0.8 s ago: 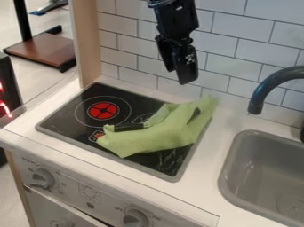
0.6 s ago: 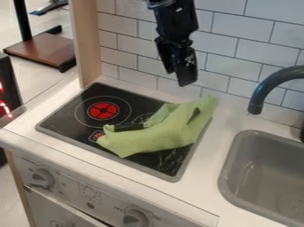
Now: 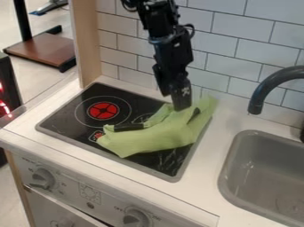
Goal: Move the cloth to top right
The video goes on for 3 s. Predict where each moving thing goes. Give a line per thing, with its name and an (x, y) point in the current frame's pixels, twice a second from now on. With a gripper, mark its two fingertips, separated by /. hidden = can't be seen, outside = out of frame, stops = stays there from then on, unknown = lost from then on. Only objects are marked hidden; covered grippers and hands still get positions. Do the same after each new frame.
green cloth: (161, 129) (154, 131) (136, 124) (119, 116) (97, 113) (87, 114) (87, 116)
black robot gripper: (165, 95)/(182, 109) (161, 117)/(175, 131) (144, 111)/(157, 124) (126, 105)/(140, 118) (105, 103)/(120, 115) (96, 100)/(114, 111) (94, 85)/(115, 92)

